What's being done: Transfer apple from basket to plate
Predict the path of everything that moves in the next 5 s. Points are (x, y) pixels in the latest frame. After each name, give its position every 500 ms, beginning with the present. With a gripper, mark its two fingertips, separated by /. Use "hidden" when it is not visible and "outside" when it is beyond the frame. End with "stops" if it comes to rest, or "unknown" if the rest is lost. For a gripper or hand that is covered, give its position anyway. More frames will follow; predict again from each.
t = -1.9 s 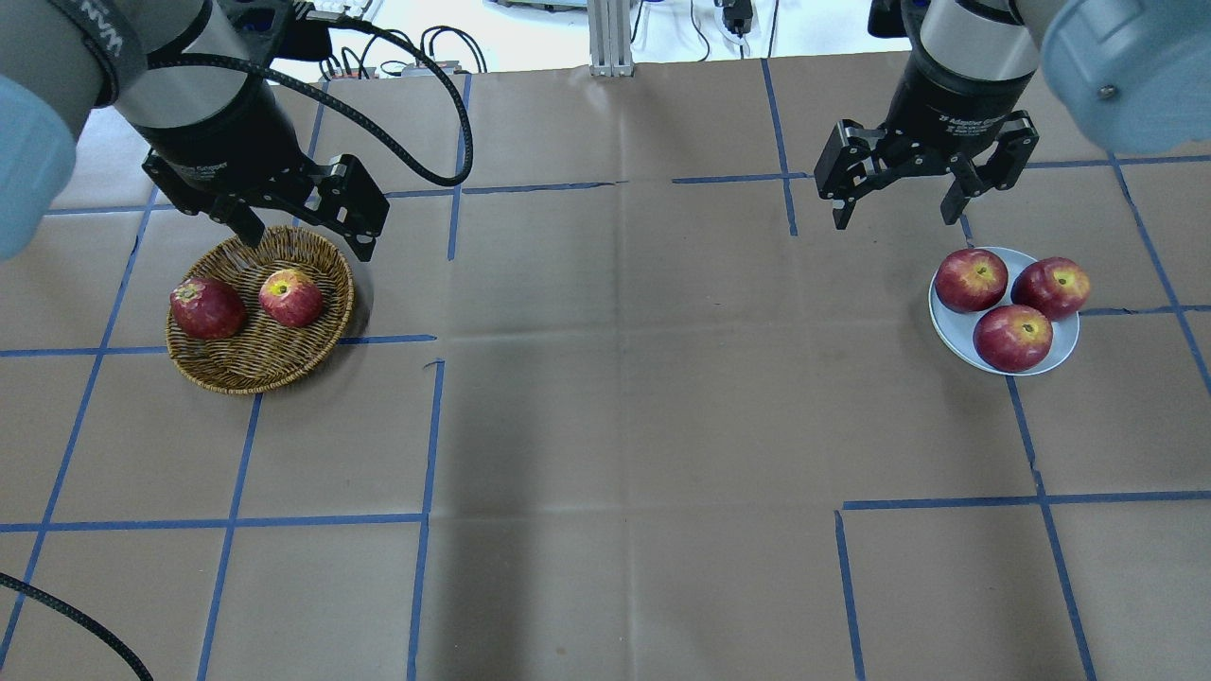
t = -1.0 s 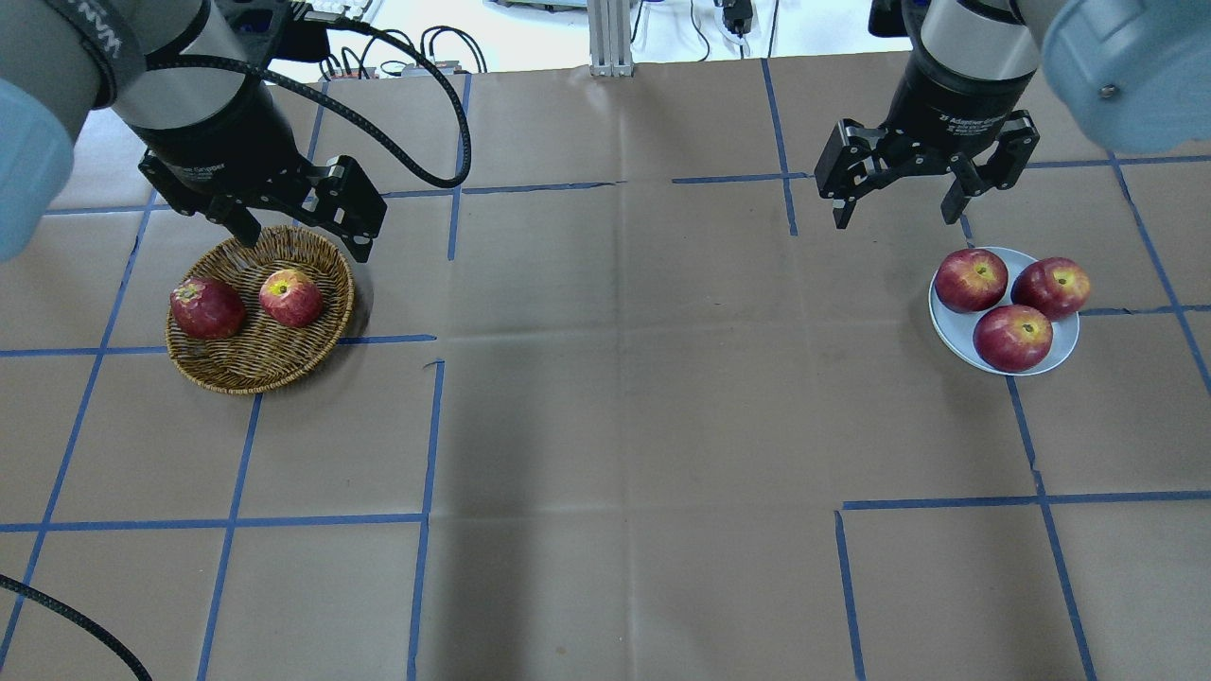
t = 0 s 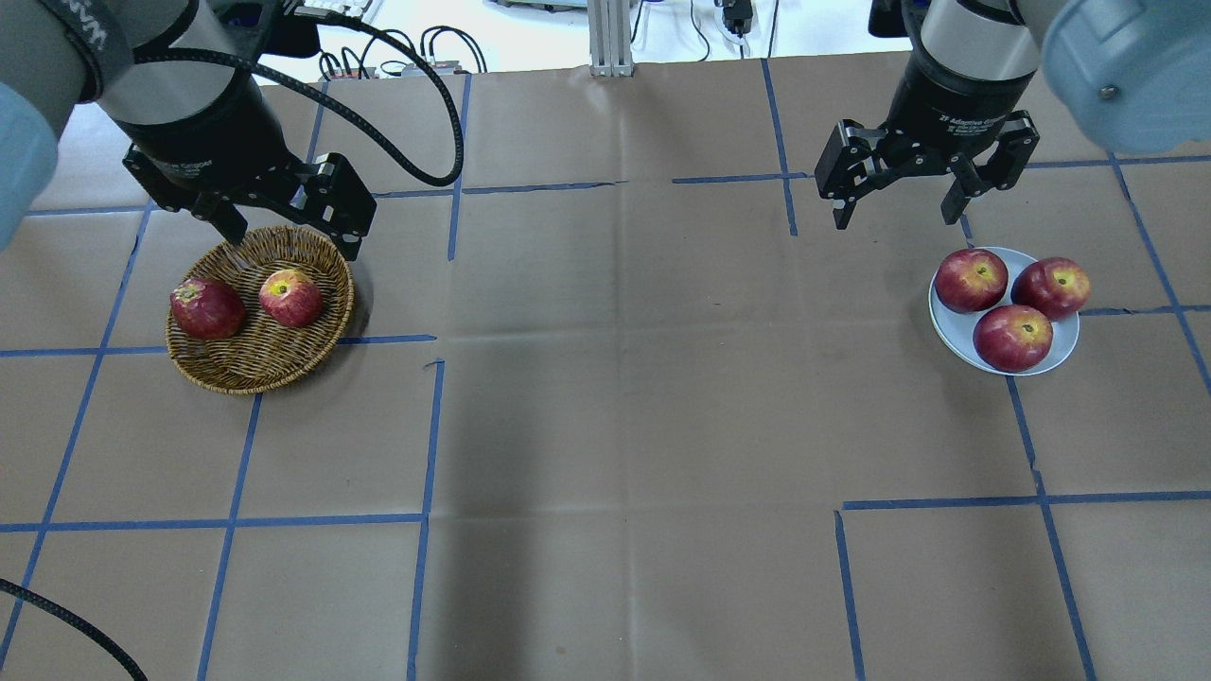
red-yellow apple: (290, 297) (290, 297) (290, 297) (290, 297) (290, 297) (290, 297) (283, 296) (293, 288) (366, 268) (509, 282) (601, 293)
robot's left gripper: (247, 237)/(351, 250) (216, 238)/(311, 253) (222, 248)/(296, 269) (237, 250)/(297, 271) (260, 270)/(316, 289) (264, 290)/(318, 306) (269, 300)/(314, 313) (277, 289)/(313, 299) (374, 272)/(418, 276) (510, 287)/(555, 288) (586, 300)/(630, 301)

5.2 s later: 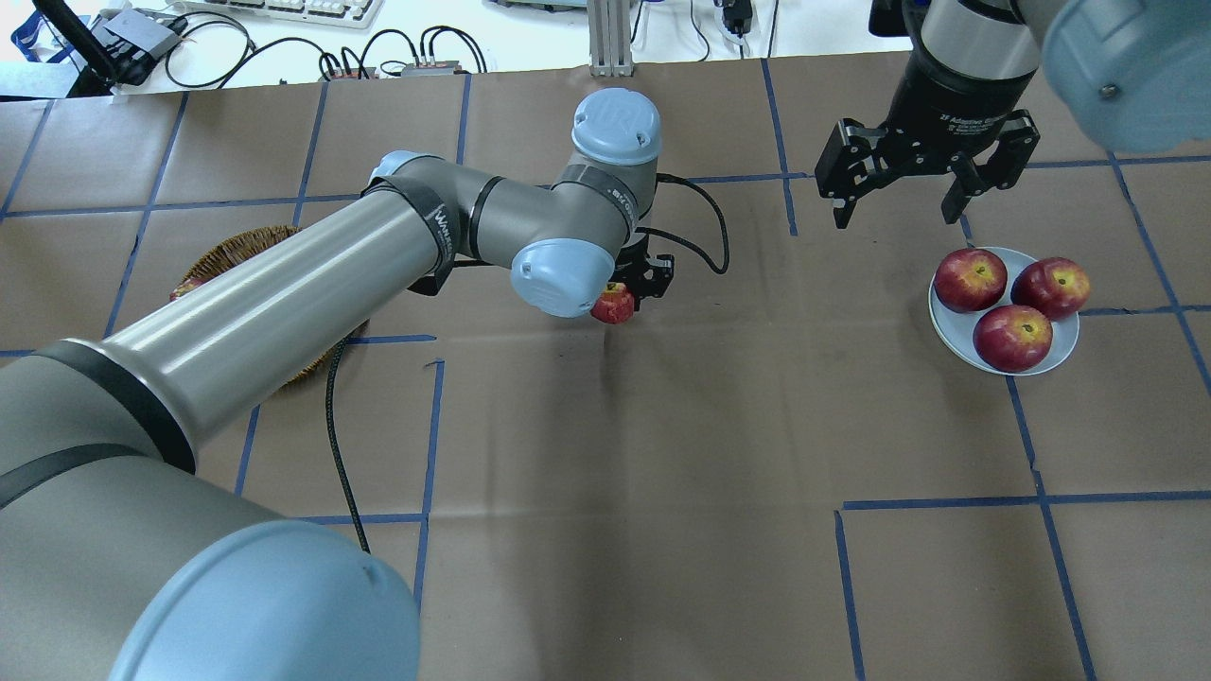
red-yellow apple: (611, 297) (618, 303) (621, 305) (621, 305) (621, 305) (621, 305) (621, 305) (621, 305) (620, 305) (619, 305) (674, 246)
robot's left gripper: (591, 302)/(634, 304) (599, 307)/(643, 309) (598, 310)/(643, 312) (584, 289)/(650, 292) (472, 228)/(551, 235) (285, 218)/(376, 230) (218, 215)/(313, 227) (257, 230)/(349, 243) (283, 235)/(373, 251) (300, 233)/(389, 253) (302, 235)/(392, 254)
robot's right gripper: (843, 219)/(942, 216) (843, 220)/(942, 217) (843, 213)/(942, 209) (841, 208)/(940, 204) (837, 207)/(936, 204) (743, 213)/(833, 211) (614, 238)/(689, 238) (581, 273)/(647, 275) (590, 306)/(653, 306) (602, 304)/(646, 305) (668, 242)/(710, 243)

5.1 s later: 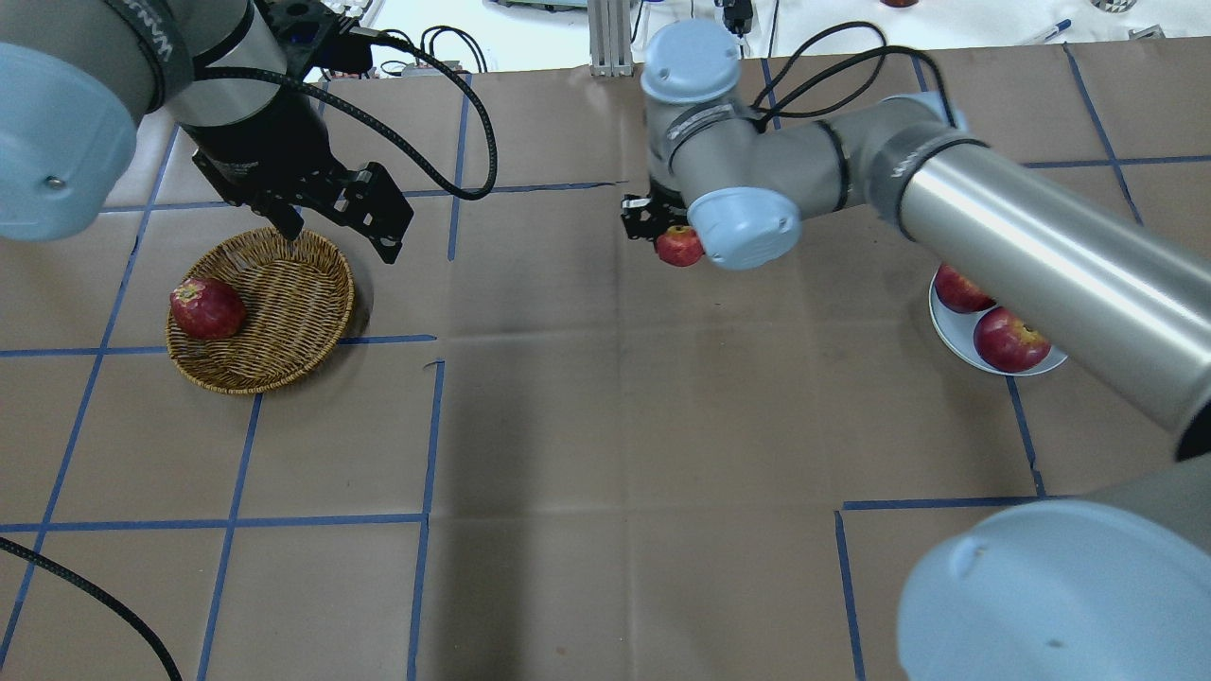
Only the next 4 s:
red-yellow apple: (681, 238) (835, 225) (1022, 273) (1059, 280) (1056, 278) (1047, 278) stops
robot's right gripper: (687, 236)/(730, 237) (881, 239)/(927, 235) (1015, 288)/(1060, 280) (1030, 290)/(1074, 281) (1020, 284)/(1063, 276) (1014, 289)/(1057, 281) (1011, 274)/(1082, 259) (998, 203)/(1076, 185) (890, 182)/(981, 171)

